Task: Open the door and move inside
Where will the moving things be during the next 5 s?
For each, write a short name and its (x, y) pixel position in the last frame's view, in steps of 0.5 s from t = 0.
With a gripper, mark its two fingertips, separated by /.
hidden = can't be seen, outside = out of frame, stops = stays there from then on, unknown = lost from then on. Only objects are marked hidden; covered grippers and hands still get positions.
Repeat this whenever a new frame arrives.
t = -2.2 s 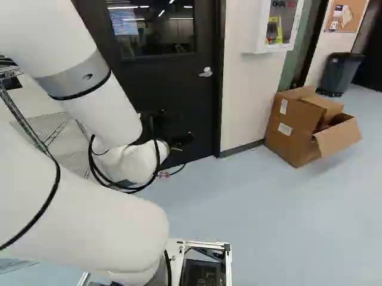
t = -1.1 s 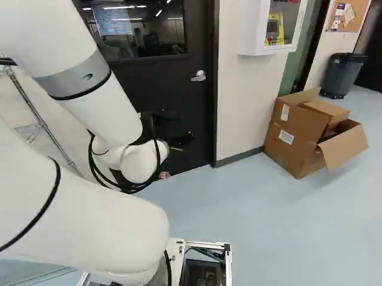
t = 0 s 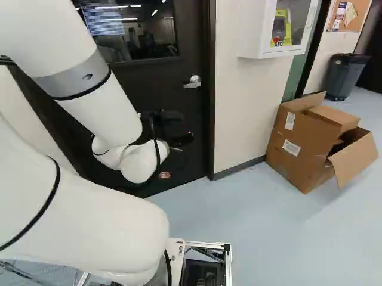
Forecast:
dark door with window and silver handle: (130, 91) (124, 94) (118, 97) stops
black robot gripper: (156, 129)/(190, 133) (156, 129)/(190, 133) (156, 129)/(190, 133) (157, 126)/(190, 129) (159, 120)/(191, 123) (163, 110)/(194, 112) (165, 98)/(193, 100) (165, 86)/(190, 88) (163, 79)/(186, 82) (164, 79)/(186, 81) (165, 83)/(186, 85)

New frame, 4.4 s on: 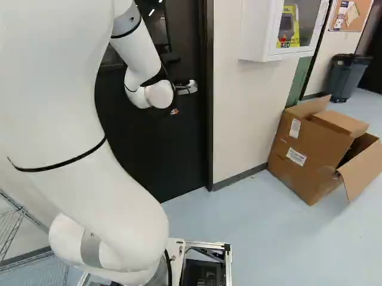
dark door with window and silver handle: (118, 97) (118, 97) (118, 97) (118, 97) (118, 97) (118, 97) (117, 96) (117, 96) (115, 94) (114, 93) (112, 92)
black robot gripper: (164, 78)/(186, 80) (165, 82)/(186, 84) (166, 86)/(186, 88) (167, 90)/(187, 92) (167, 94)/(187, 97) (167, 99)/(186, 102) (167, 100)/(186, 102) (167, 99)/(185, 101) (166, 98)/(182, 100) (162, 97)/(178, 99) (158, 97)/(173, 98)

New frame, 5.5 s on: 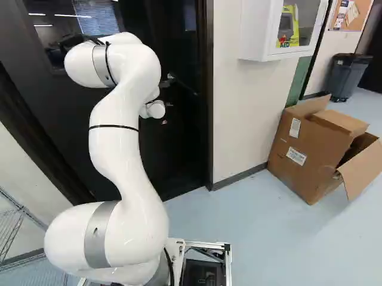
dark door with window and silver handle: (111, 92) (111, 92) (111, 92) (111, 92) (111, 92) (111, 92) (111, 92) (111, 92) (111, 92) (114, 92) (124, 91)
black robot gripper: (156, 97)/(171, 98) (156, 97)/(171, 99) (155, 98)/(171, 100) (154, 101)/(172, 102) (153, 103)/(173, 105) (152, 106)/(174, 108) (152, 109)/(176, 111) (153, 112)/(179, 114) stops

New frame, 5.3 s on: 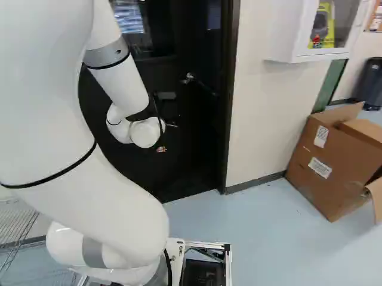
dark door with window and silver handle: (130, 90) (175, 88) (168, 90) (150, 94) (153, 94) (166, 94) (156, 95) (156, 95) (155, 94) (150, 93) (143, 91)
black robot gripper: (153, 114)/(180, 116) (153, 114)/(180, 116) (153, 114)/(180, 116) (153, 114)/(180, 116) (153, 114)/(180, 116) (153, 114)/(180, 116) (153, 113)/(180, 115) (155, 112)/(181, 115) (155, 110)/(179, 113) (154, 108)/(175, 111) (150, 106)/(170, 109)

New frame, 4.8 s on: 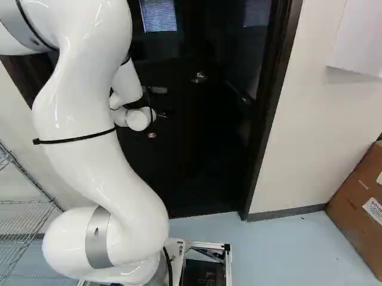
dark door with window and silver handle: (145, 92) (139, 91) (133, 90) (125, 89) (117, 89) (113, 89) (110, 89) (108, 90) (101, 90) (95, 91) (93, 91)
black robot gripper: (152, 107)/(172, 110) (148, 105)/(167, 108) (143, 104)/(161, 106) (136, 103)/(154, 105) (131, 103)/(148, 104) (128, 103)/(145, 103) (125, 103)/(142, 103) (123, 104)/(140, 102) (120, 104)/(138, 102) stops

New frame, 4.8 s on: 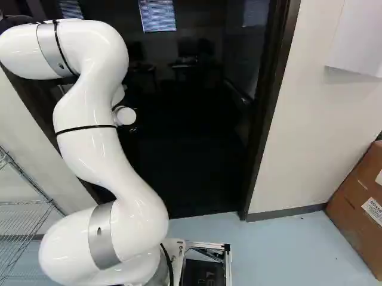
black robot gripper: (118, 104)/(135, 102) (119, 104)/(137, 102) (124, 104)/(142, 102) (128, 104)/(146, 102) (132, 104)/(151, 103) (137, 105)/(157, 104) (142, 107)/(164, 107) (147, 108)/(170, 109) (150, 110)/(175, 112) (153, 112)/(178, 114) (153, 112)/(178, 114)

